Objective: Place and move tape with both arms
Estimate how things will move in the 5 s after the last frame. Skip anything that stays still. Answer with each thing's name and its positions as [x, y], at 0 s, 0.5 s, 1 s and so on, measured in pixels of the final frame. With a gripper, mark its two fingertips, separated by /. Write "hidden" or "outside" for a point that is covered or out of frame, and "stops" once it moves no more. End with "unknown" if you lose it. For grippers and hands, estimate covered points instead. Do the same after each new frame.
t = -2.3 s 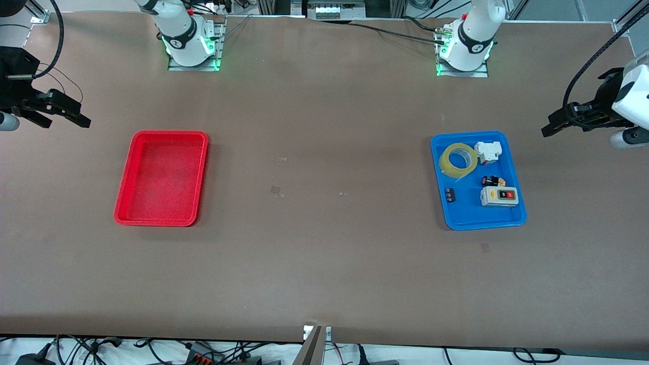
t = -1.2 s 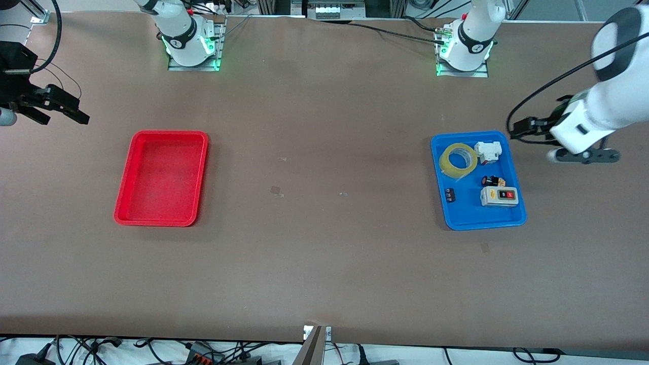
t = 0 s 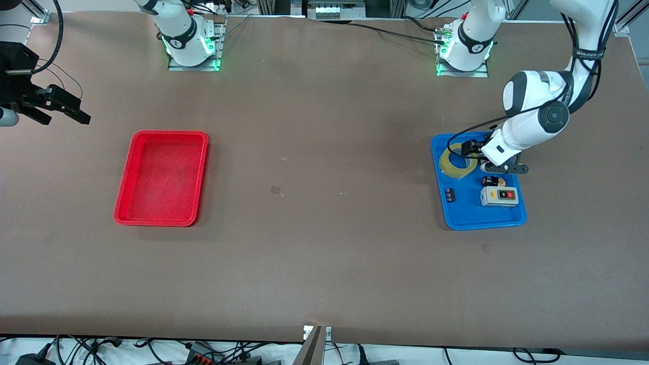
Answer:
yellow tape roll: [458, 160] [459, 156] [452, 154] [400, 161] [343, 170] [329, 172] [322, 173] stops
robot's left gripper: [463, 153]/[488, 154] [466, 156]/[474, 156] [475, 151]/[481, 151] [408, 157]/[414, 156] [344, 166]/[350, 164] [322, 168]/[337, 162] [358, 176]/[384, 162] [444, 163]/[475, 154] [519, 130]/[552, 131] [563, 124]/[606, 128] [568, 122]/[611, 125]
robot's right gripper: [44, 118]/[82, 119] [44, 118]/[83, 119] [42, 118]/[81, 118] [43, 119]/[81, 120] [51, 126]/[89, 126] [54, 134]/[91, 135] [87, 148]/[122, 147] [193, 179]/[224, 174] [280, 184]/[308, 182] [293, 176]/[320, 173] [298, 172]/[316, 171]

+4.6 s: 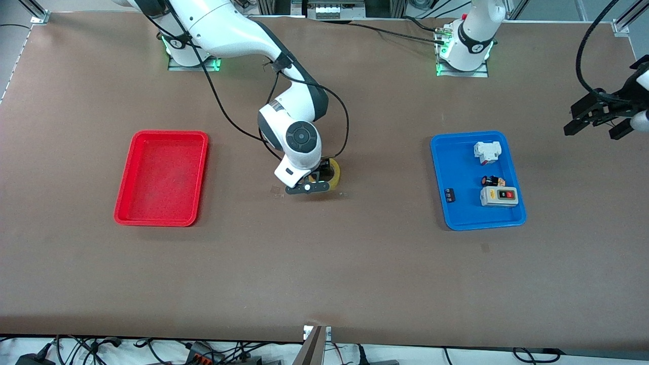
yellow tape roll: [322, 173] [321, 174] [303, 183] [184, 196] [175, 187] [166, 178] stops
robot's left gripper: [570, 128]/[614, 132] [564, 114]/[607, 118] [561, 112]/[603, 115] [557, 116]/[598, 119] stops
robot's right gripper: [293, 174]/[320, 171] [302, 172]/[312, 171] [286, 179]/[292, 179] [160, 190]/[166, 191] [148, 174]/[154, 175] [141, 173]/[155, 176] [80, 163]/[112, 168] [34, 162]/[73, 166] [33, 164]/[73, 168] [47, 147]/[85, 149] [44, 133]/[82, 135]

